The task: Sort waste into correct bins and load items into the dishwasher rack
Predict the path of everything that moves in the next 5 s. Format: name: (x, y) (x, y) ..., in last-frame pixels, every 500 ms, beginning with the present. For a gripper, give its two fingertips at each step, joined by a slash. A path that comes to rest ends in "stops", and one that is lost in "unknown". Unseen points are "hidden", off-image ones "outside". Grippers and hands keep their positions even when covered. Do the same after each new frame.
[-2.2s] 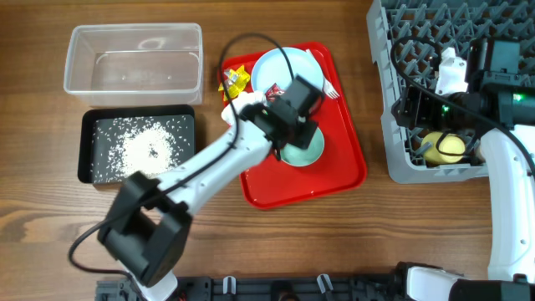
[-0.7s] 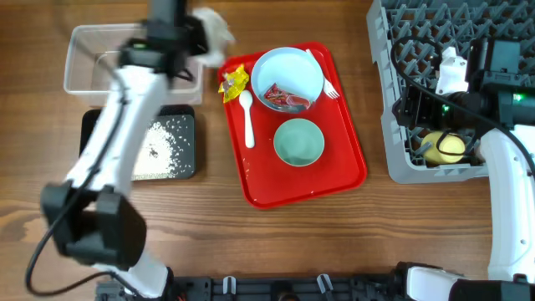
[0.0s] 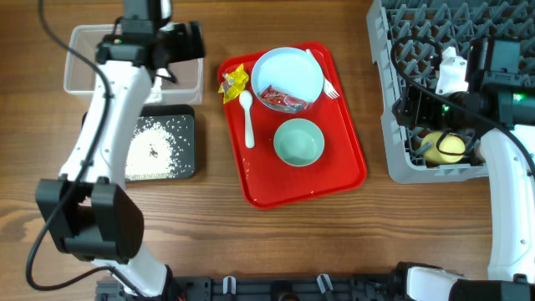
yellow wrapper: (234, 83) (234, 83) (233, 81) (233, 80) (234, 76) (236, 69) (162, 55) (142, 65) stops
robot's left gripper: (161, 44)/(202, 39) (221, 79)/(249, 81) (237, 77)/(243, 78) (229, 76)/(244, 76) (236, 77)/(238, 77) (234, 69)/(234, 69) (163, 44)/(165, 43) (181, 45)/(220, 41) (278, 88)/(311, 102) stops

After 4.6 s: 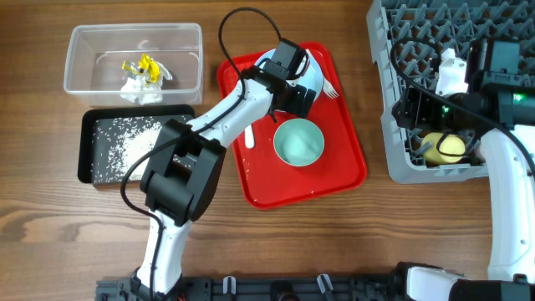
red wrapper: hidden hidden hidden (288, 94) (289, 91) (290, 89) (289, 89) (288, 89) (287, 89) hidden (289, 82)
robot's left gripper: (276, 89)/(308, 103) (277, 89)/(307, 102) (277, 92)/(298, 102) (276, 90)/(298, 99) (275, 92)/(291, 98) (282, 94)/(282, 94) (282, 95)/(282, 95) (284, 82)/(284, 82) (271, 67)/(303, 78) (276, 82)/(294, 89) (272, 75)/(303, 87)

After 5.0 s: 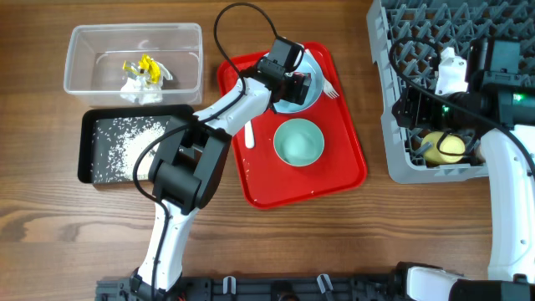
red wrapper: (289, 82) (293, 80) (295, 78) (294, 78) (294, 78) (291, 76) (278, 72) hidden hidden hidden (294, 99)
robot's left gripper: (272, 75)/(303, 87) (283, 76)/(299, 82) (293, 79)/(293, 79) (288, 62)/(301, 67) (287, 55)/(307, 64) (275, 62)/(302, 80) (286, 64)/(286, 64) (277, 49)/(277, 49) (284, 48)/(284, 48) (287, 49)/(287, 49) (296, 51)/(302, 53)

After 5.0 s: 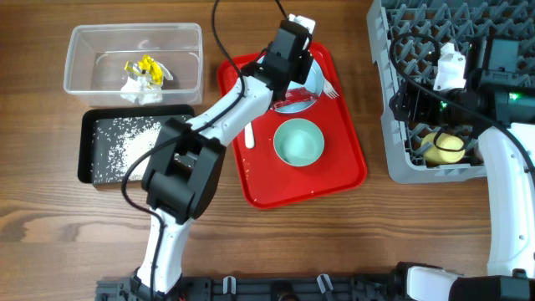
red wrapper: (294, 99) (294, 100) (294, 100) (295, 99) (287, 88) (241, 57) (172, 56) (180, 63) hidden hidden hidden
robot's left gripper: (296, 51)/(302, 53) (279, 76)/(303, 88) (278, 79)/(300, 93) (281, 89)/(301, 104) (291, 94)/(293, 95) (250, 29)/(250, 29) (151, 42)/(170, 42) (157, 57)/(197, 60) (183, 66)/(223, 70) stops

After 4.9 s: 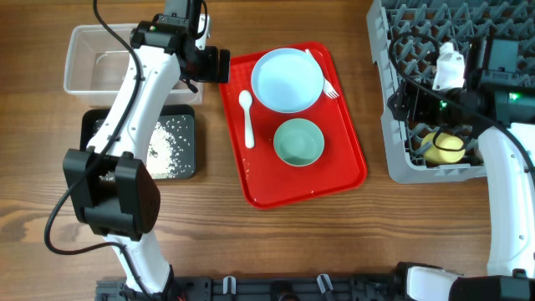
robot's left gripper: (185, 69)/(225, 72) (186, 69)/(226, 72) (189, 69)/(229, 73) (189, 69)/(229, 73) (189, 68)/(229, 72) (189, 66)/(230, 70) (190, 66)/(230, 69) (214, 70)/(254, 77) (182, 74)/(222, 67) (131, 78)/(176, 62) (118, 78)/(164, 61)
robot's right gripper: (389, 102)/(424, 108) (390, 94)/(425, 100) (388, 91)/(422, 96) (383, 86)/(417, 89) (379, 82)/(414, 84) (363, 82)/(398, 80) (362, 82)/(397, 79) (354, 82)/(389, 78) (331, 92)/(363, 88) (325, 94)/(357, 91) (308, 114)/(339, 111)

